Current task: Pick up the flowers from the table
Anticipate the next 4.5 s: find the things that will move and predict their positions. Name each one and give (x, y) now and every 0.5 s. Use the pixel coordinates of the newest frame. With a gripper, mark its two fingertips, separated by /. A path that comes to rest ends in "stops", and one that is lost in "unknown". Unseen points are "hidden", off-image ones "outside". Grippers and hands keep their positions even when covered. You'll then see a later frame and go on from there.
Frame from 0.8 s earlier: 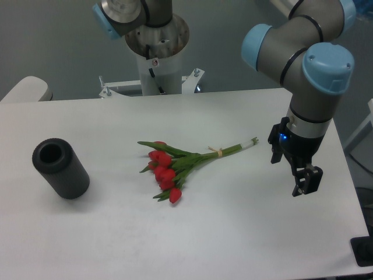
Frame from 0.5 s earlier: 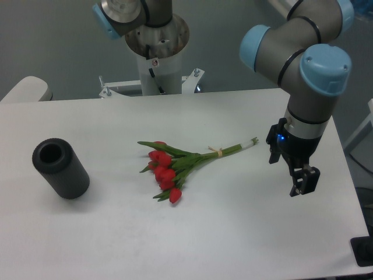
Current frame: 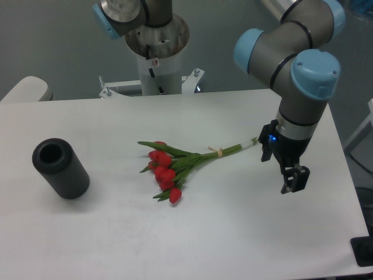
bouquet of red tulips: (184, 164) (184, 164) (184, 164) (184, 164) (184, 164) (184, 164) (184, 166) (177, 173) (161, 184) (147, 193)
gripper: (285, 191)/(267, 161) (256, 179)/(238, 152) (212, 166)/(194, 142) (199, 165)/(183, 142) (197, 167)/(181, 145) (191, 170)/(175, 148) (188, 167)/(184, 161) (193, 177)/(189, 172) (176, 198)/(172, 191) (158, 201)/(152, 194)

